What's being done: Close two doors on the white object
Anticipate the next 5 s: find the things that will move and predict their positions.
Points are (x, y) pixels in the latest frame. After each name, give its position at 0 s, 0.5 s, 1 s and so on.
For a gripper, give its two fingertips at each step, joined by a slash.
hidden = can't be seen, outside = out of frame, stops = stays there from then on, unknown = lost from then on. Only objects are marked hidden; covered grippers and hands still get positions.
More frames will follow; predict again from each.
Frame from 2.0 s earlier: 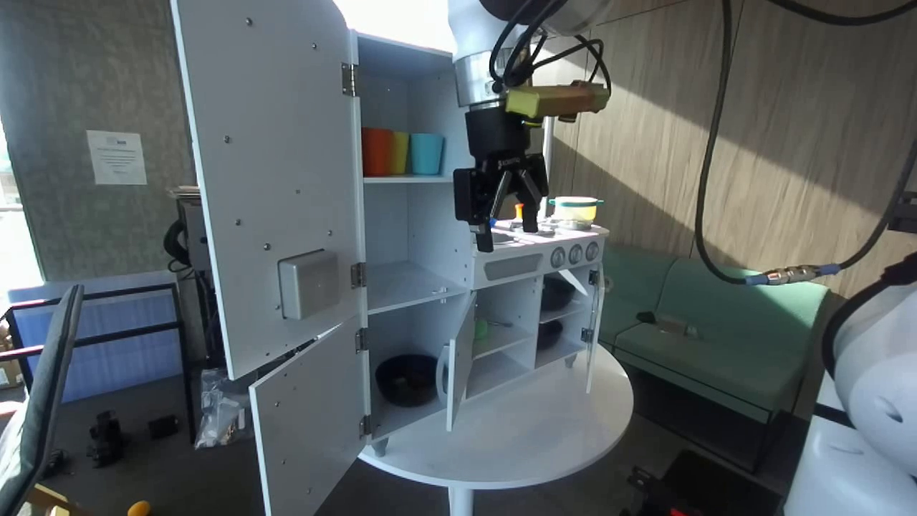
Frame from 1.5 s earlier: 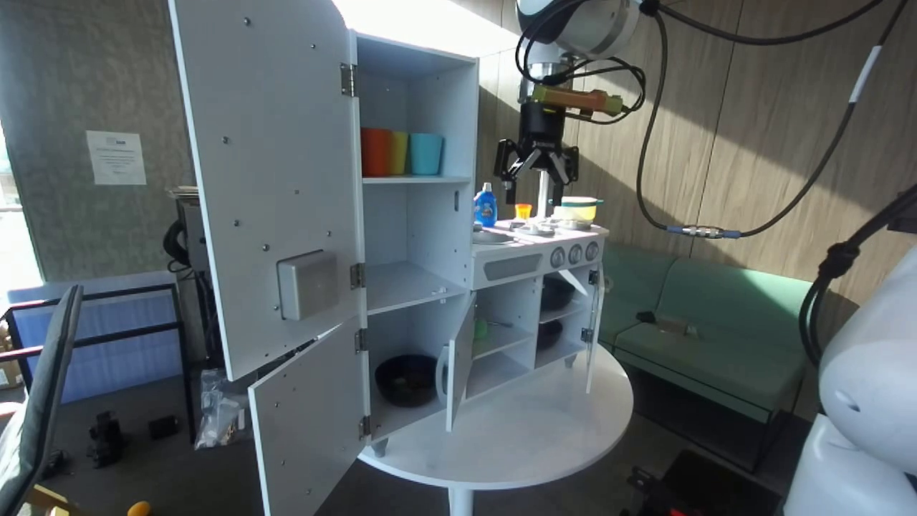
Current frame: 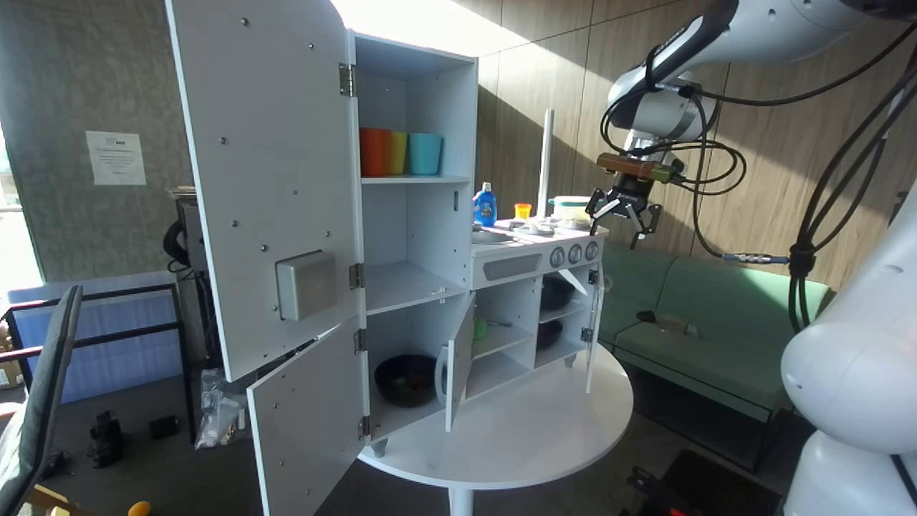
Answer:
white oven door with window: (595, 320) (595, 320) (595, 320) (591, 320) (587, 321) (579, 319) (572, 317) stops
gripper: (633, 248)/(595, 236) (628, 268)/(592, 257) (630, 271)/(595, 261) (661, 295)/(625, 286) (646, 324)/(611, 312) (616, 323)/(584, 306) (614, 326)/(582, 307) (615, 335)/(578, 316) (583, 338)/(543, 318) (507, 311)/(467, 287) (483, 316)/(440, 290)

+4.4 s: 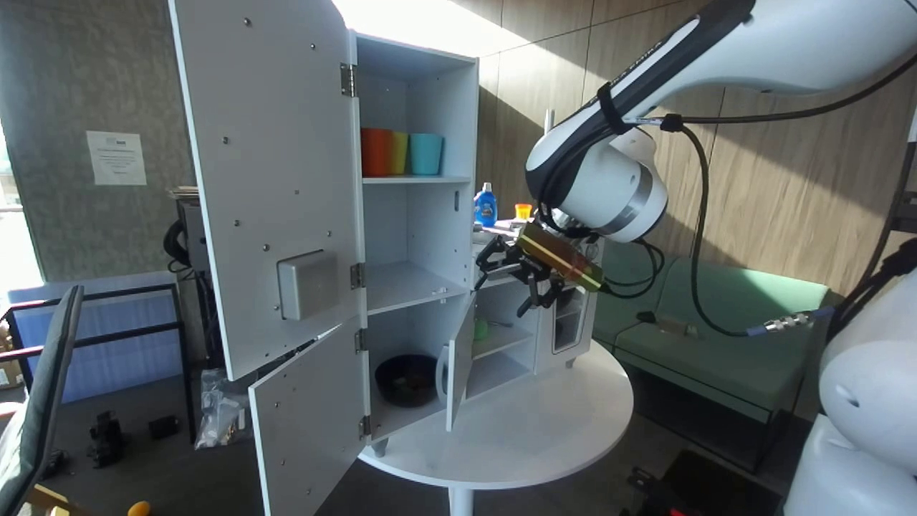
small white cabinet door with grey handle: (460, 355) (460, 355) (460, 355) (460, 355) (460, 355) (455, 355) (439, 352) (473, 355) (507, 352) (516, 348) (515, 349)
gripper: (519, 313)/(479, 290) (486, 315)/(444, 290) (478, 321)/(435, 296) (472, 322)/(429, 295) (471, 303)/(431, 273) (462, 307)/(429, 281) (455, 303)/(424, 281) (469, 298)/(434, 285) (493, 294)/(455, 286) (545, 283)/(503, 275) (588, 315)/(541, 310)

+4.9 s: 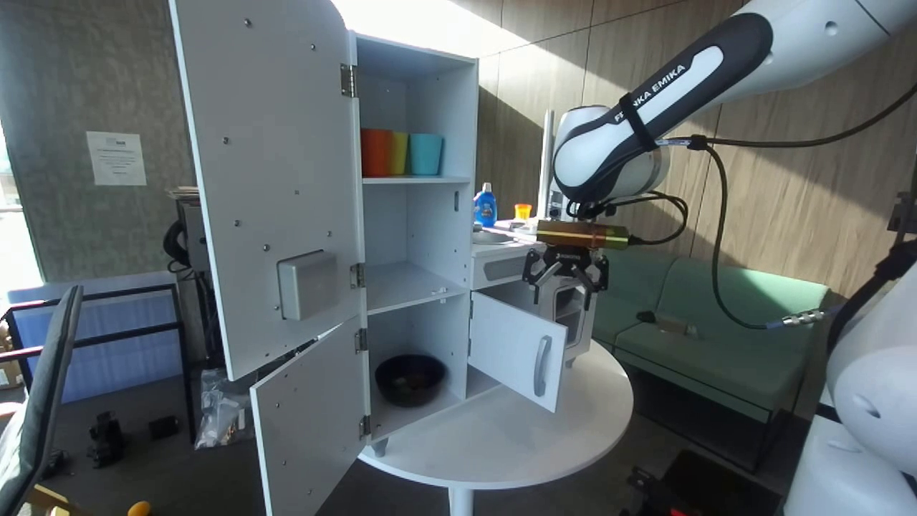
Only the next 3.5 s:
small white cabinet door with grey handle: (516, 348) (514, 350) (514, 350) (515, 349) (519, 342) (518, 327) (513, 322) (510, 318)
gripper: (585, 306)/(539, 301) (584, 329)/(537, 326) (576, 348)/(527, 345) (518, 344)/(475, 327) (518, 332)/(482, 315) (534, 320)/(498, 306) (546, 309)/(511, 298) (553, 308)/(519, 296)

